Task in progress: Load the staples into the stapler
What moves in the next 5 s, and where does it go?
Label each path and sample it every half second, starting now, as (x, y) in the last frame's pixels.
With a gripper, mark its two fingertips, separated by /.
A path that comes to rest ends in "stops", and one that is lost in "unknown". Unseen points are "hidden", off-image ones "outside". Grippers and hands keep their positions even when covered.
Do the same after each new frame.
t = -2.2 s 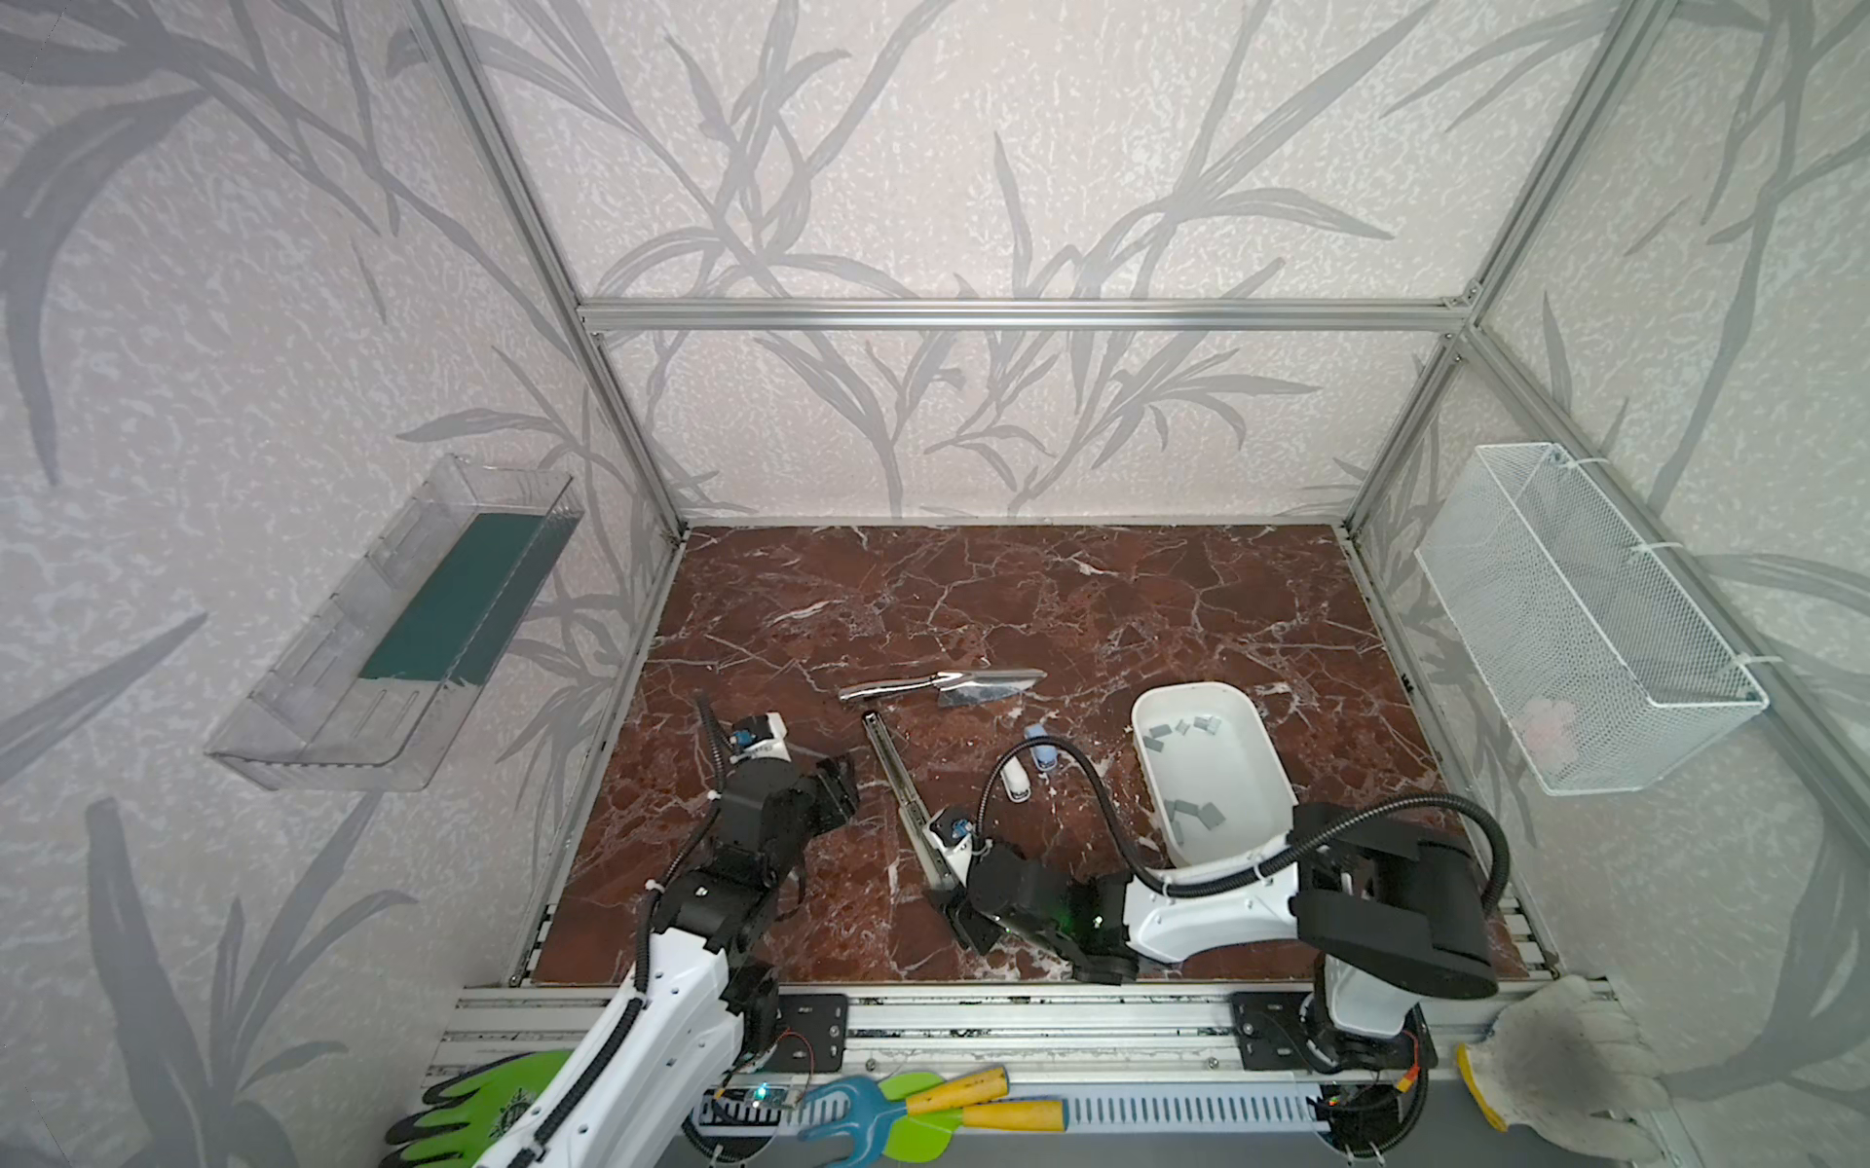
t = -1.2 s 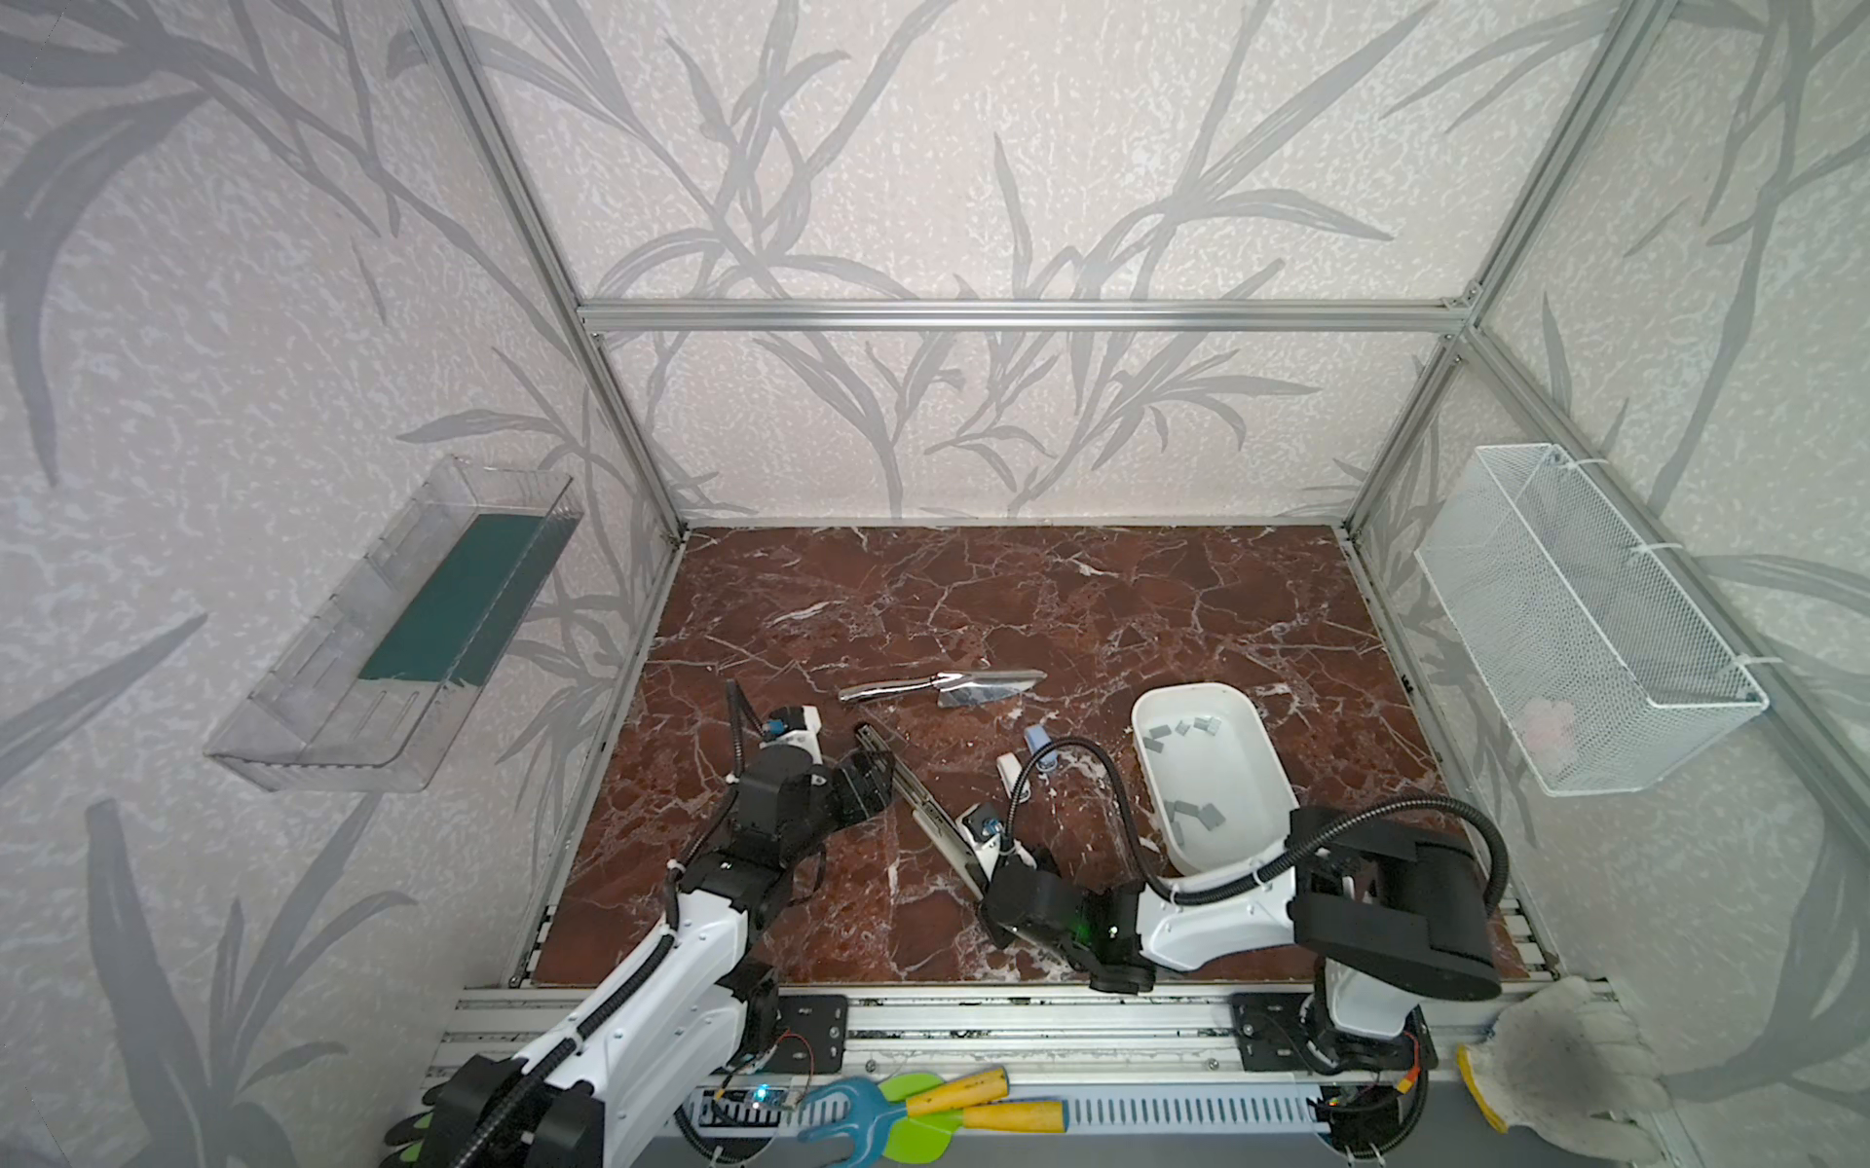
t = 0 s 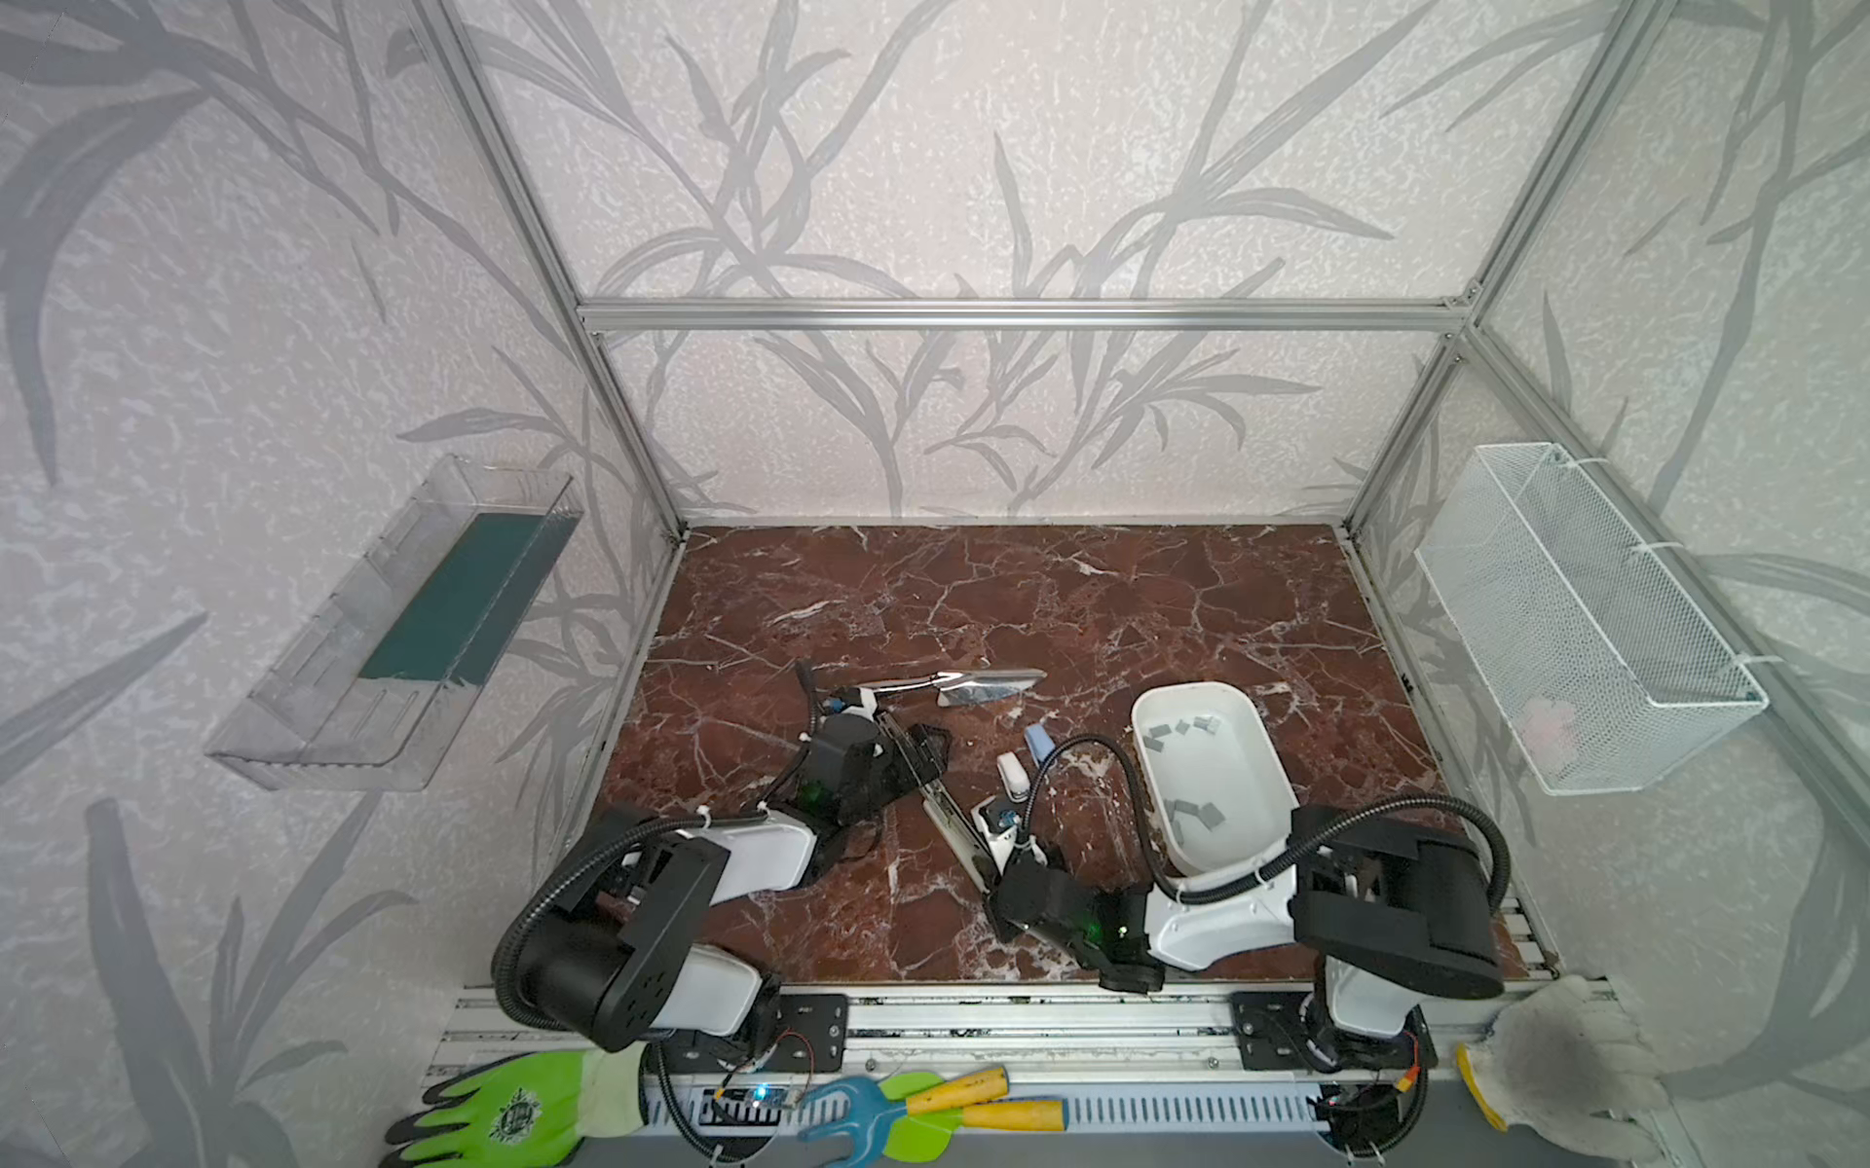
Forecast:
robot's left gripper: (902, 755)/(948, 733) (896, 728)/(938, 706) (910, 704)/(954, 696) (936, 722)/(978, 725) (951, 745)/(990, 762) (947, 744)/(984, 757) (945, 747)/(982, 758) (958, 768)/(996, 789) (936, 783)/(973, 803) stops

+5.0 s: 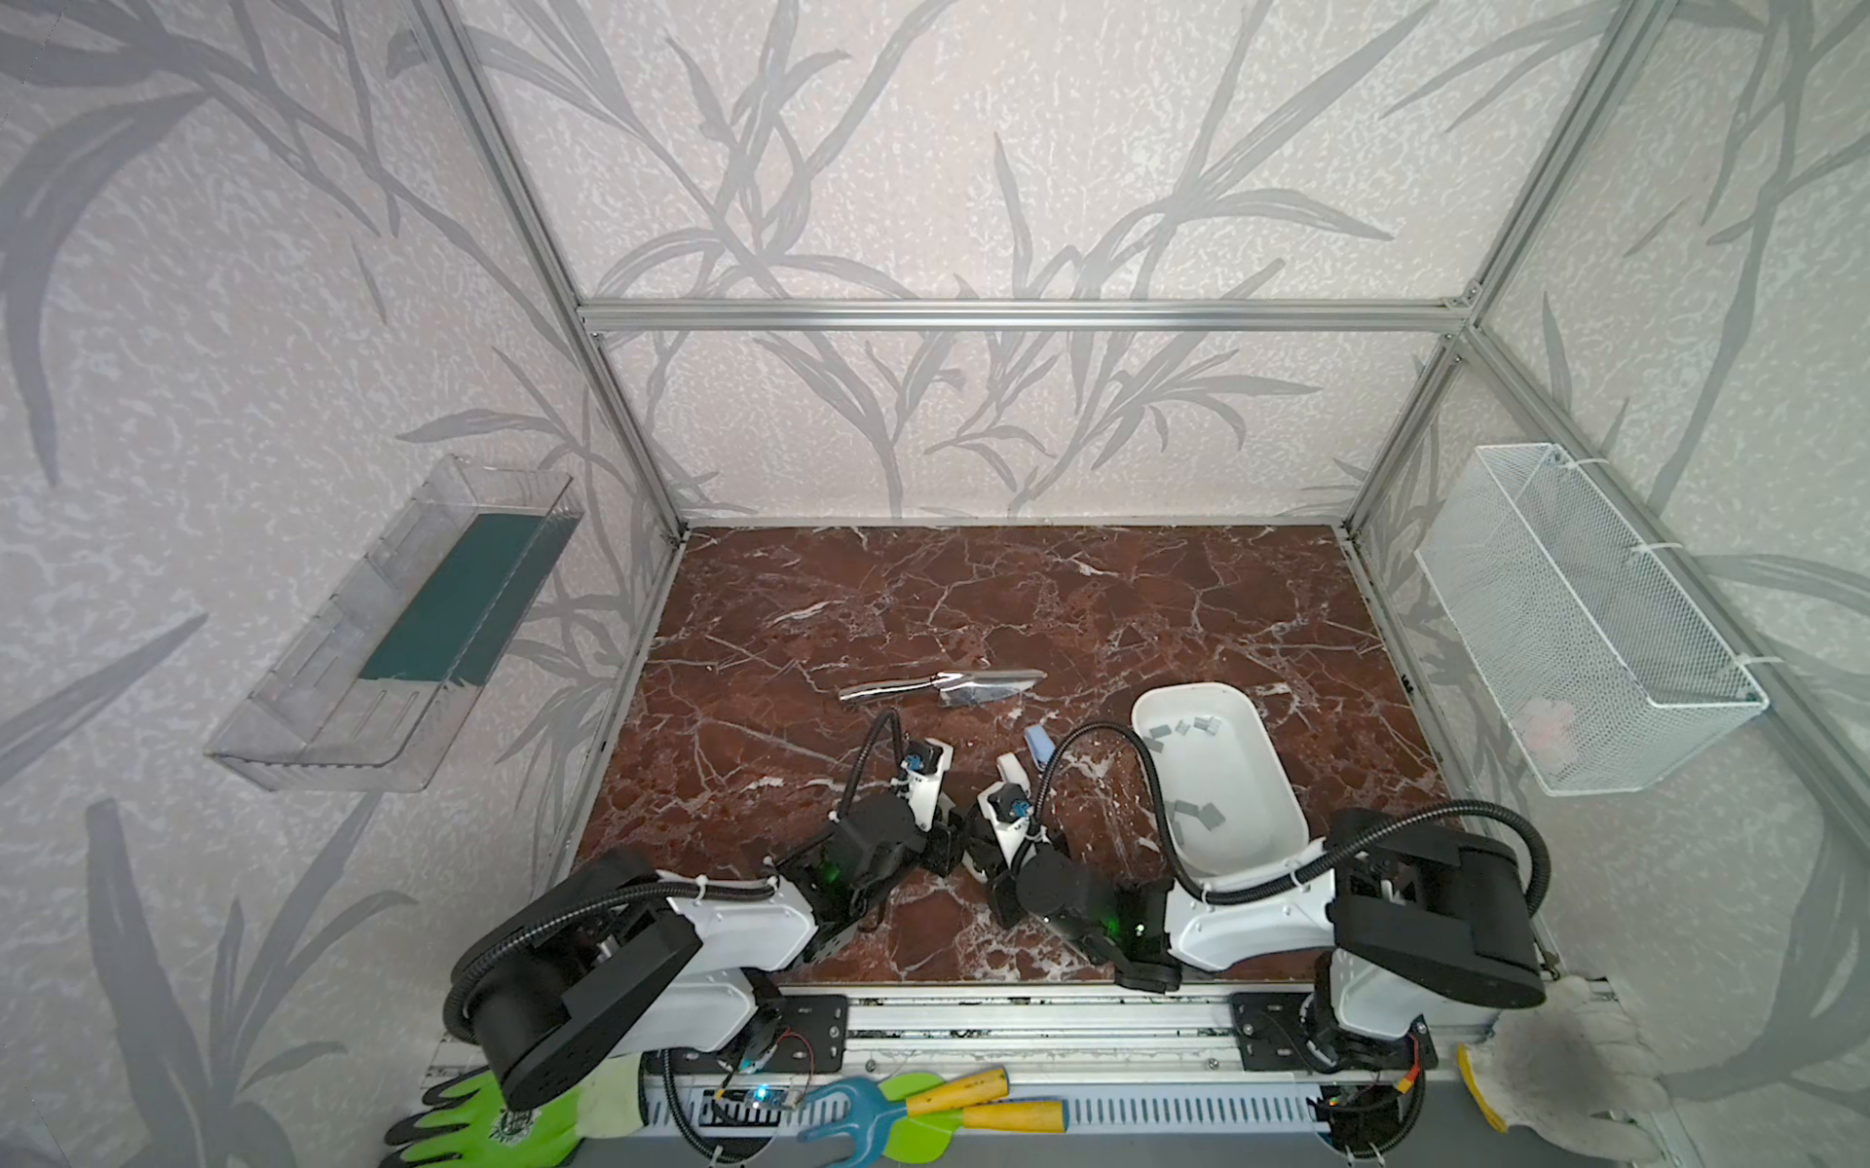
beige and black stapler: (967, 841) (967, 838) (969, 840) (956, 829) (947, 821) (947, 797) stops
robot's left gripper: (949, 782)/(982, 800) (951, 779)/(982, 797) (943, 749)/(982, 769) (846, 741)/(908, 746) (804, 748)/(865, 738) (803, 740)/(863, 727) (778, 737)/(848, 720) (797, 676)/(875, 675) (701, 695)/(780, 668) (686, 711)/(760, 682) (680, 710)/(754, 678)
robot's right gripper: (971, 845)/(984, 834) (969, 845)/(980, 837) (973, 848)/(1001, 827) (956, 859)/(991, 829) (951, 834)/(969, 821) (951, 798)/(970, 790) (936, 802)/(1000, 774) (1128, 581)/(1215, 586) (1325, 669)/(1409, 701) (1307, 711)/(1385, 738) (1270, 732)/(1346, 752)

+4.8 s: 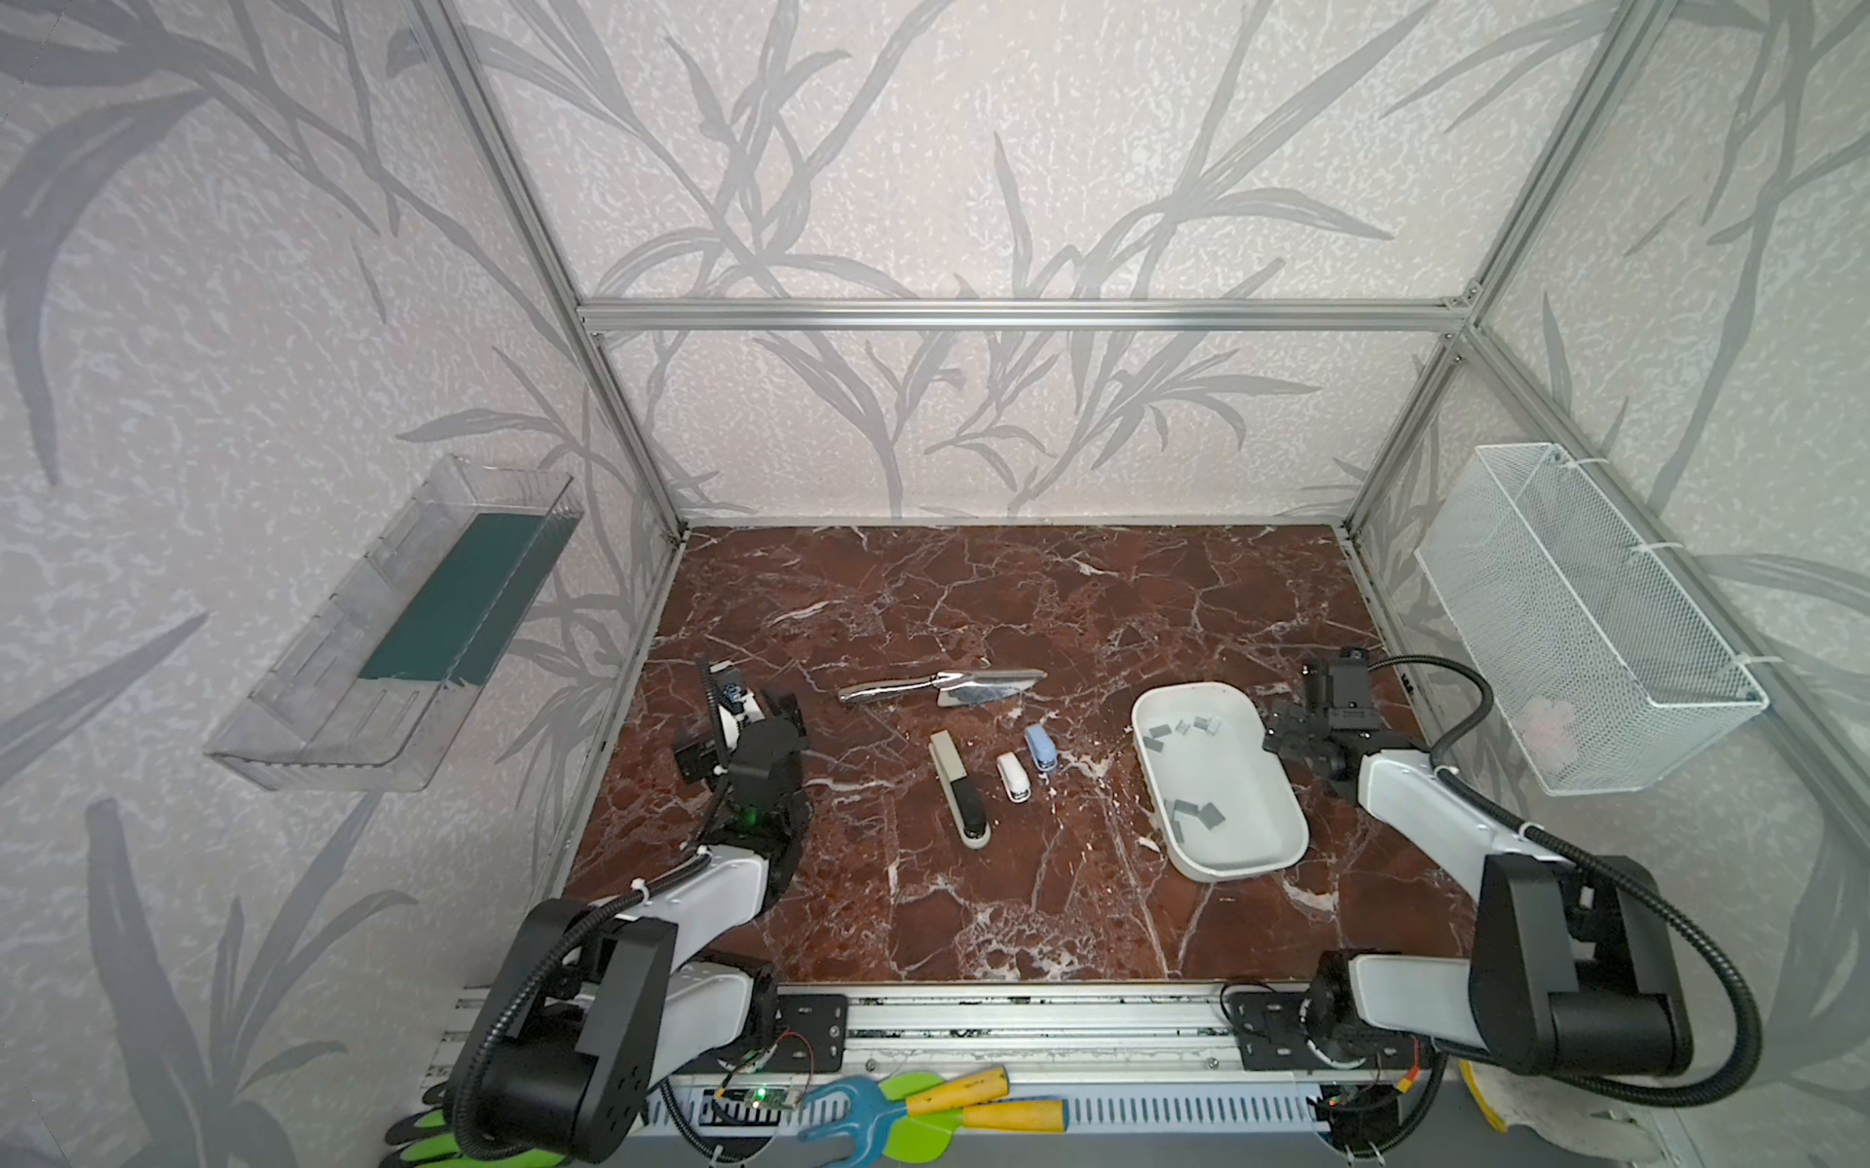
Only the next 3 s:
robot's left gripper: (683, 710)/(757, 678) (679, 712)/(753, 680) (701, 707)/(772, 682) (730, 689)/(800, 676) stops
robot's right gripper: (1290, 726)/(1367, 749) (1246, 733)/(1319, 749) (1255, 715)/(1327, 732) (1231, 688)/(1299, 692) (1221, 686)/(1289, 685) (1191, 677)/(1257, 667) (1192, 679)/(1258, 669)

